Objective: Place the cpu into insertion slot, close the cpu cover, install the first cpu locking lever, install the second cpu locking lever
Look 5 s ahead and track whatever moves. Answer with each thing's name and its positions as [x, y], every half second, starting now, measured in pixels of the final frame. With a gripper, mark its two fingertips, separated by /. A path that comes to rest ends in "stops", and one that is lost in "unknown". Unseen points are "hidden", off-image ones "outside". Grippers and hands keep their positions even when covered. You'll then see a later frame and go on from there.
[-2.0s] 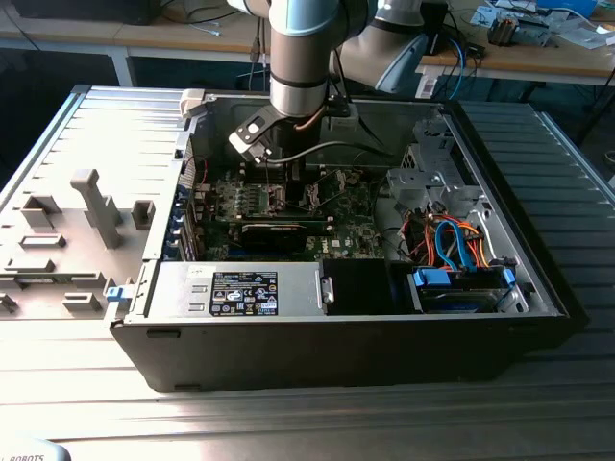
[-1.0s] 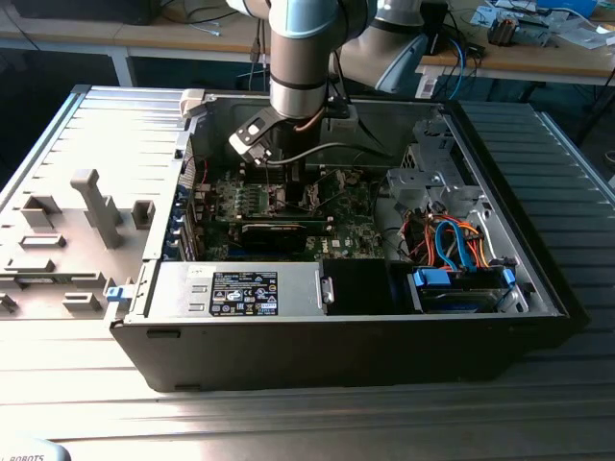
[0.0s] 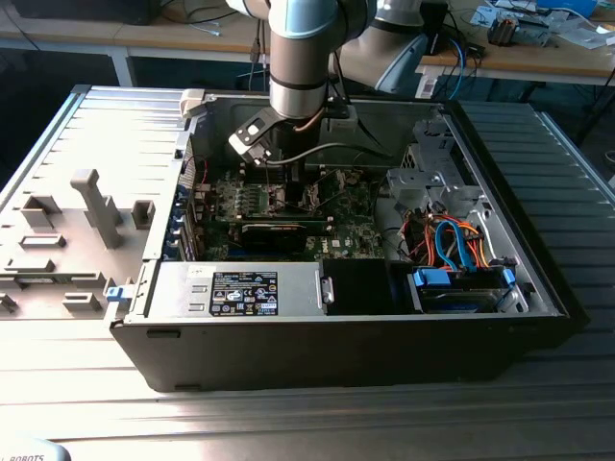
gripper: [291, 210]/[290, 192] [291, 210]/[290, 192] [292, 211]/[290, 190] [292, 201]/[291, 181] [292, 198]/[291, 184] [293, 193]/[292, 190] stops

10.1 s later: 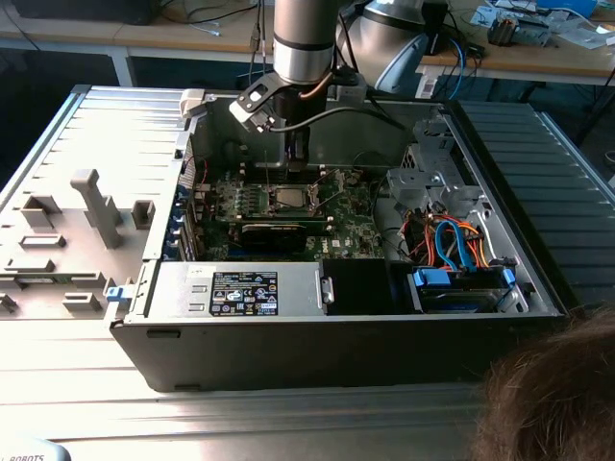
gripper: [294, 180]/[293, 180] [294, 180]/[294, 180] [294, 179]/[294, 179] [294, 179]/[294, 179] [294, 179]/[294, 179] [296, 179]/[296, 179] [308, 179]/[308, 179] [311, 177]/[311, 176] stops

